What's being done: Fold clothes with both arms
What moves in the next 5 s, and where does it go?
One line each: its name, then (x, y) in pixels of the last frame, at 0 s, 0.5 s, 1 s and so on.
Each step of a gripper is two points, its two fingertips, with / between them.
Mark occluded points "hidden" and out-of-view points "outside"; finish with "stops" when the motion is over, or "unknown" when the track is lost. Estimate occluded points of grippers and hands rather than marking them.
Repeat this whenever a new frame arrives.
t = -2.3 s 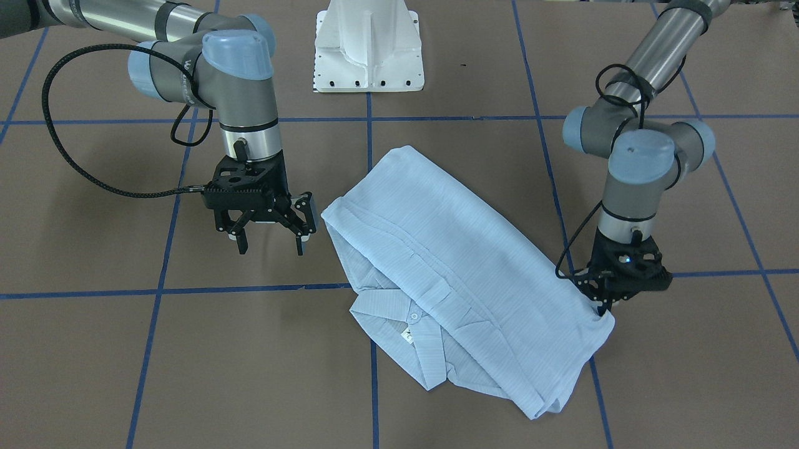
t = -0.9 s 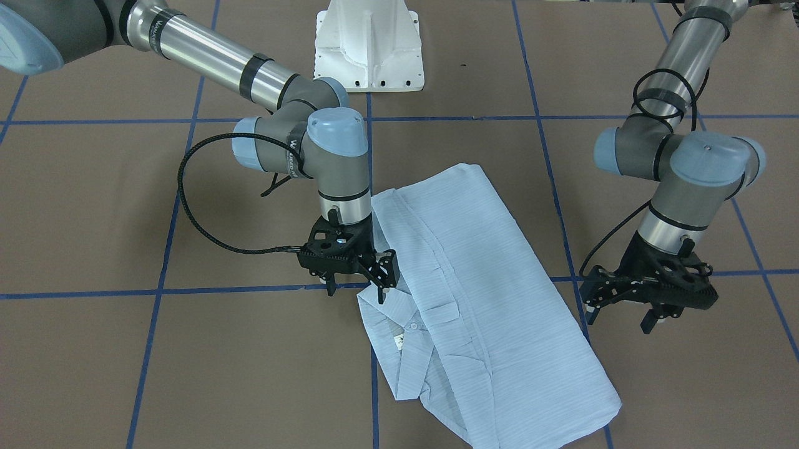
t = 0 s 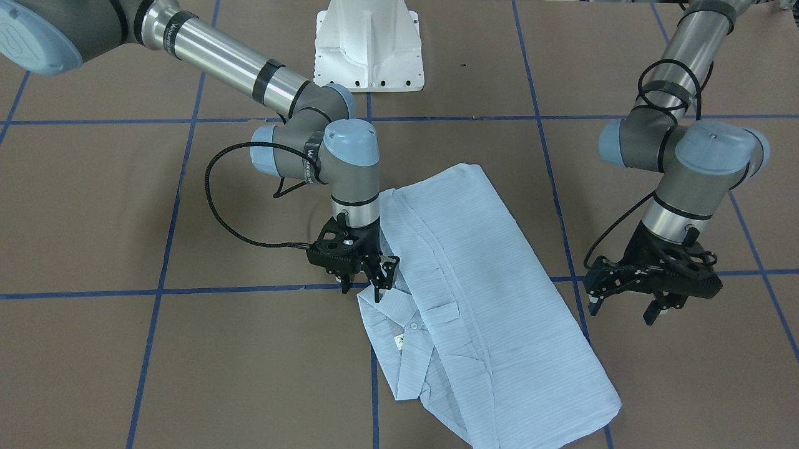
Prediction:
light blue shirt: (481, 316) (481, 316) (482, 316) (462, 310) (433, 302) (403, 294) (396, 292) stops
robot's left gripper: (644, 322)/(593, 313) (645, 322)/(594, 313) (645, 321)/(594, 313) (646, 320)/(596, 312) (647, 319)/(596, 311) (645, 319)/(595, 310) (644, 318)/(594, 309) (639, 293)/(591, 281) (649, 259)/(603, 245) (653, 252)/(607, 237) (653, 252)/(607, 237)
robot's right gripper: (377, 300)/(348, 292) (383, 301)/(355, 293) (387, 302)/(361, 295) (380, 299)/(378, 298) (354, 278)/(351, 277) (309, 238)/(306, 237) (319, 232)/(291, 230) (364, 217)/(316, 216) (397, 200)/(354, 206) (389, 185)/(352, 194) (379, 178)/(344, 187)

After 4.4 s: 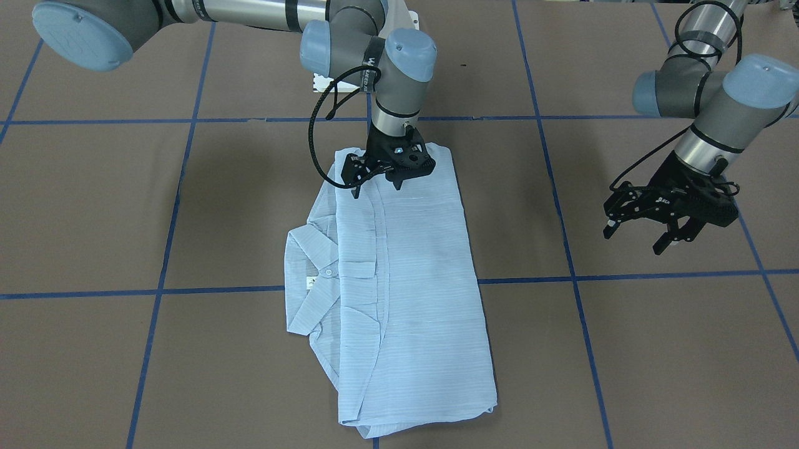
robot's right gripper: (394, 188)/(356, 196) (380, 179)/(345, 188) (376, 178)/(341, 186) (366, 175)/(331, 183) (351, 172)/(315, 179) (359, 173)/(331, 179) (353, 174)/(352, 175) (353, 174)/(352, 174) (320, 170)/(320, 170) (305, 173)/(304, 173) (317, 178)/(289, 177)

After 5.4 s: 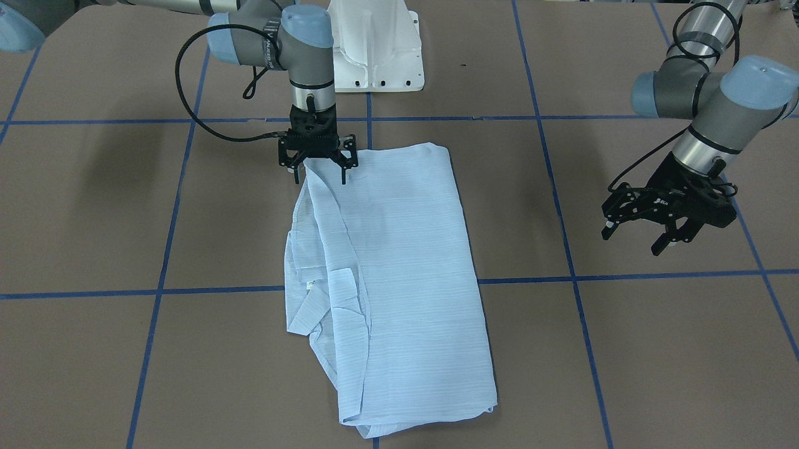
robot's right gripper: (342, 183)/(300, 183) (343, 185)/(303, 191) (334, 188)/(295, 196) (316, 203)/(275, 211) (289, 216)/(245, 222) (299, 204)/(254, 210) (343, 211)/(300, 217) (342, 213)/(301, 220) (329, 222)/(288, 229) (289, 243)/(245, 251) (260, 246)/(210, 253)

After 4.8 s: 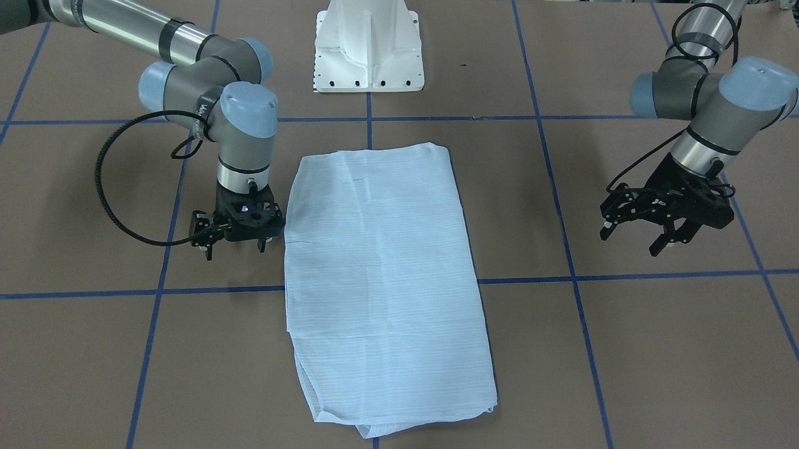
robot's left gripper: (649, 253)/(603, 238) (624, 240)/(581, 228) (535, 190)/(496, 184) (481, 166)/(444, 163) (469, 163)/(435, 160) (459, 157)/(429, 154) (456, 156)/(426, 153) (454, 158)/(427, 155) (450, 156)/(427, 154) (445, 155)/(427, 153) (436, 156)/(435, 155)
robot's right gripper: (260, 250)/(212, 257) (284, 233)/(233, 240) (298, 219)/(252, 223) (299, 218)/(253, 221) (299, 218)/(253, 220) (299, 217)/(253, 220) (299, 218)/(253, 220) (299, 217)/(253, 220) (299, 218)/(253, 220) (299, 217)/(253, 220) (304, 212)/(259, 215)

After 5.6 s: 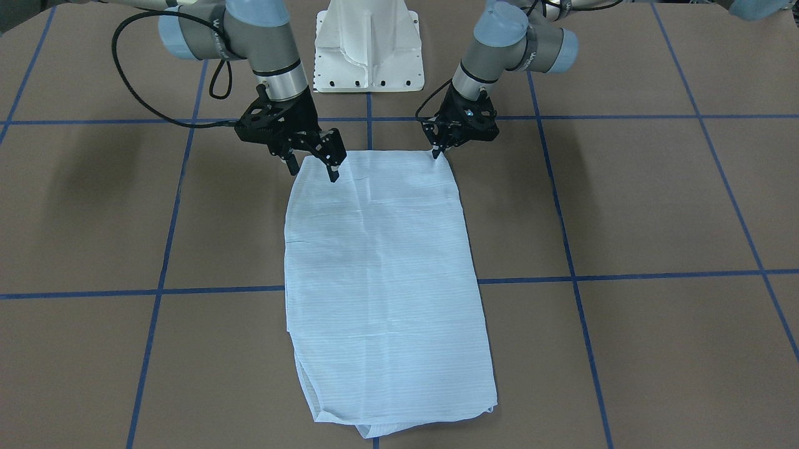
light blue shirt: (386, 292) (386, 292) (386, 292) (386, 292) (386, 292) (386, 292) (386, 292) (386, 291) (386, 286) (383, 243) (383, 213)
robot's left gripper: (436, 157)/(435, 157) (436, 156)/(435, 156) (435, 156)/(435, 156) (435, 156)/(435, 156) (436, 156)/(435, 156) (436, 156)/(435, 156) (436, 156)/(435, 156) (435, 156)/(435, 156) (429, 142)/(428, 142) (427, 94)/(426, 94) (431, 68)/(430, 68)
robot's right gripper: (333, 181)/(296, 175) (348, 160)/(324, 147) (359, 158)/(338, 143) (359, 161)/(339, 146) (358, 163)/(338, 148) (359, 165)/(341, 152) (360, 166)/(347, 156) (356, 163)/(356, 163) (353, 155)/(353, 155) (346, 98)/(345, 98) (342, 84)/(342, 83)

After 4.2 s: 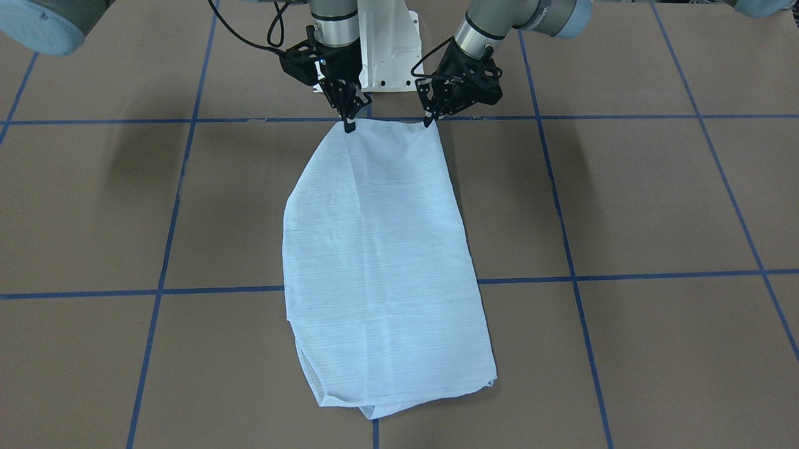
light blue shirt: (385, 273) (382, 216) (384, 223) (386, 243) (388, 264) (390, 268) (393, 271) stops
robot's left gripper: (427, 127)/(427, 126) (429, 67)/(428, 67) (433, 92)/(433, 92) (464, 168)/(463, 168) (483, 258)/(482, 259) (487, 315)/(486, 315) (492, 326)/(485, 327) (535, 315)/(496, 311) (562, 303)/(514, 295) stops
robot's right gripper: (349, 133)/(349, 133) (342, 81)/(341, 80) (352, 102)/(351, 102) (373, 177)/(372, 177) (389, 252)/(389, 252) (382, 292)/(381, 292) (393, 309)/(379, 304) (418, 306)/(368, 296) (407, 293)/(357, 289) (377, 280)/(329, 283) (374, 271)/(339, 276)

